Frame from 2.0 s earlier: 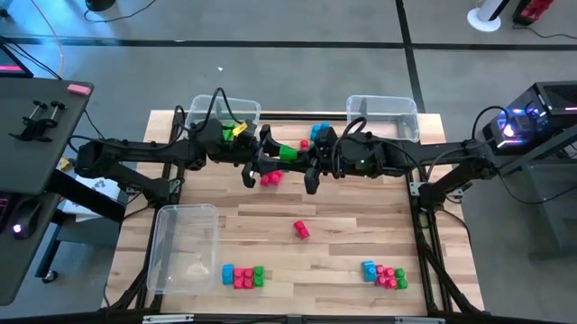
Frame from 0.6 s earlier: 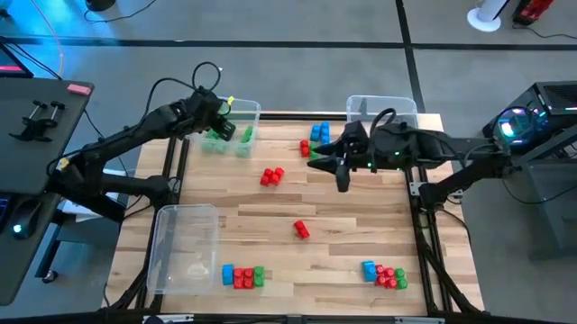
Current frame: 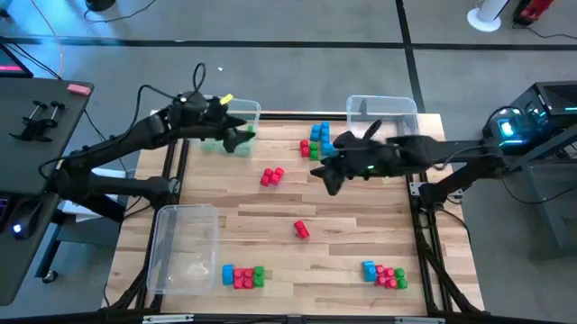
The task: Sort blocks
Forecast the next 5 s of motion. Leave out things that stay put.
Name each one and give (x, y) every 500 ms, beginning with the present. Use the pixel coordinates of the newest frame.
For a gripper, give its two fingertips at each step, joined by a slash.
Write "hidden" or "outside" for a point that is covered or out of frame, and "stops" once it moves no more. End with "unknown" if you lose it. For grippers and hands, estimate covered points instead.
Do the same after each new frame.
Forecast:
green block: (314, 150) (314, 152) (311, 152) (309, 152) (308, 152) hidden hidden hidden hidden hidden (305, 133)
robot's left gripper: (248, 122)/(256, 134) (257, 133)/(254, 148) (242, 131)/(237, 148) (245, 128)/(243, 144) stops
robot's right gripper: (315, 167)/(320, 162) (314, 149)/(321, 147) (311, 151)/(317, 150) (303, 150)/(309, 148) (316, 149)/(323, 147) (307, 148)/(314, 146) (302, 154)/(309, 153) (309, 153)/(316, 151) (310, 152)/(317, 152) (312, 154)/(316, 154) (315, 148)/(316, 148)

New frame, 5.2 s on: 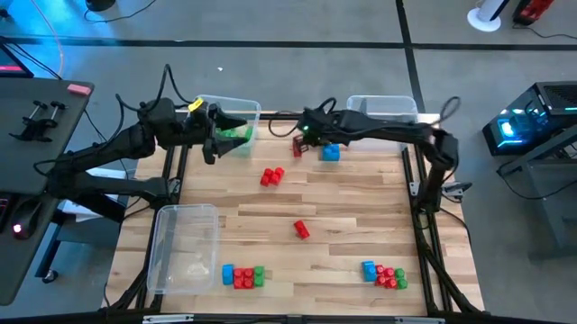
green block: (305, 133) (261, 117) (244, 112) (237, 125) (235, 136) stops
robot's left gripper: (247, 122)/(248, 138) (243, 112)/(247, 125) (244, 113)/(247, 124) (244, 113)/(247, 124) (245, 116)/(247, 129) (245, 125)/(244, 141) (274, 167)/(271, 184) (273, 224)/(283, 239) (254, 257)/(270, 269) (254, 268)/(272, 278) (263, 267)/(280, 278)
robot's right gripper: (312, 137)/(312, 137) (264, 125)/(264, 125) (247, 115)/(247, 115) (240, 120)/(240, 120) (239, 117)/(246, 114) (297, 130)/(303, 122) (341, 191)/(350, 182) (365, 223)/(374, 215) (359, 241)/(366, 233) (355, 237)/(362, 229) (354, 237)/(361, 228)

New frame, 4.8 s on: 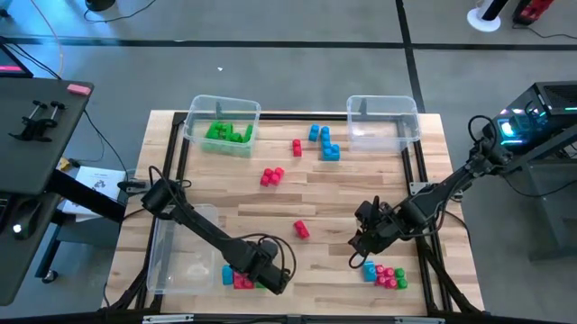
green block: (260, 279) (266, 283) hidden hidden (247, 151) (241, 147) (230, 140) (222, 134) hidden hidden hidden
robot's left gripper: (257, 271)/(274, 281) (264, 268)/(279, 280) (259, 273)/(273, 287) (265, 269)/(269, 273) (270, 208)/(273, 212) (227, 108)/(231, 111) (227, 112)/(237, 118) (267, 150)/(268, 162) (270, 163)/(272, 177) (272, 149)/(274, 163) (272, 148)/(274, 162)
robot's right gripper: (354, 236)/(361, 228) (354, 237)/(361, 228) (354, 235)/(360, 226) (354, 235)/(360, 226) (347, 235)/(353, 226) (324, 208)/(330, 202) (317, 187)/(323, 184) (310, 198)/(314, 193) (356, 241)/(362, 232) (413, 274)/(415, 271) (406, 282)/(406, 282)

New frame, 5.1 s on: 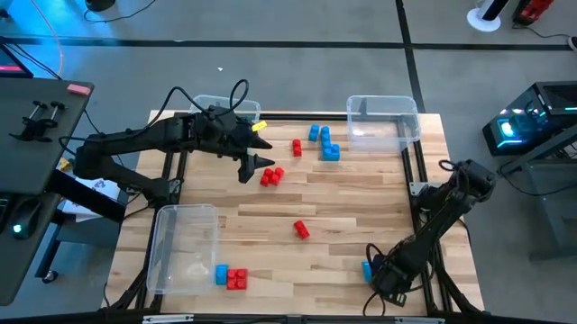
green block: hidden hidden hidden hidden hidden (355, 240) (345, 217) (335, 193) (325, 174) (311, 170) (300, 166)
robot's left gripper: (272, 148)/(274, 162) (271, 144)/(274, 158) (271, 144)/(275, 158) (271, 145)/(274, 158) (270, 143)/(274, 157) (269, 142)/(273, 156) (271, 139)/(275, 153) (281, 145)/(283, 159) (305, 144)/(305, 159) (308, 159)/(304, 175) (310, 162)/(307, 176)
robot's right gripper: (406, 285)/(406, 285) (407, 256)/(407, 256) (371, 231)/(371, 231) (351, 230)/(351, 230) (349, 229)/(353, 226) (351, 240)/(363, 231) (352, 241)/(360, 235) (353, 227)/(354, 227) (325, 173)/(326, 172) (304, 168)/(304, 167) (300, 169)/(300, 169)

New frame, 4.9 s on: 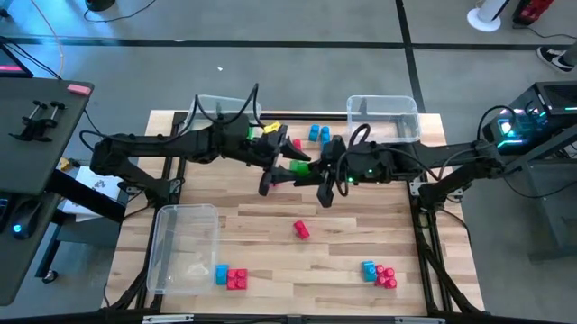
green block: (300, 167) (299, 166) (283, 155) (225, 130) (221, 129) stops
robot's left gripper: (311, 161)/(307, 176) (307, 164)/(305, 173) (295, 143)/(295, 150) (222, 107)/(227, 111) (217, 110)/(228, 117) (263, 170)/(267, 181) (281, 192)/(285, 204) (284, 184)/(285, 199) stops
robot's right gripper: (300, 169)/(300, 169) (300, 169)/(300, 169) (306, 170)/(310, 157) (324, 163)/(331, 148) (326, 164)/(333, 149) (341, 190)/(347, 175) (354, 269)/(362, 259) (370, 273)/(381, 270) (367, 272)/(378, 269) stops

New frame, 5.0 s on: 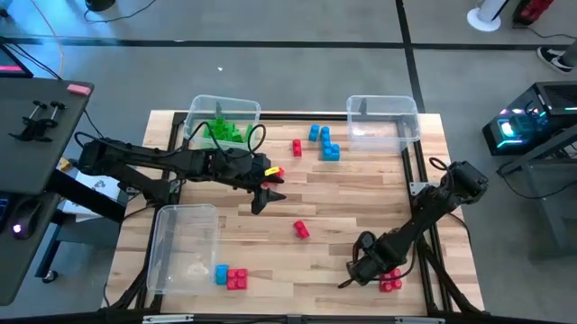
small blue block: hidden (346, 251) (368, 137) (368, 136) hidden hidden hidden (360, 139) stops
robot's left gripper: (284, 183)/(286, 197) (285, 156)/(287, 170) (288, 157)/(291, 169) (290, 171)/(291, 184) (278, 155)/(280, 169) (272, 142)/(274, 155) (269, 127)/(273, 137) (266, 116)/(270, 125) (263, 110)/(267, 120) stops
robot's right gripper: (369, 272)/(376, 270) (353, 249)/(355, 248) (370, 137)/(372, 137) (381, 102)/(390, 103) (340, 130)/(350, 129) (316, 148)/(328, 146) (319, 142)/(331, 138) (321, 138)/(333, 136) (316, 136)/(327, 130) (323, 137)/(330, 128) (333, 140)/(336, 130)

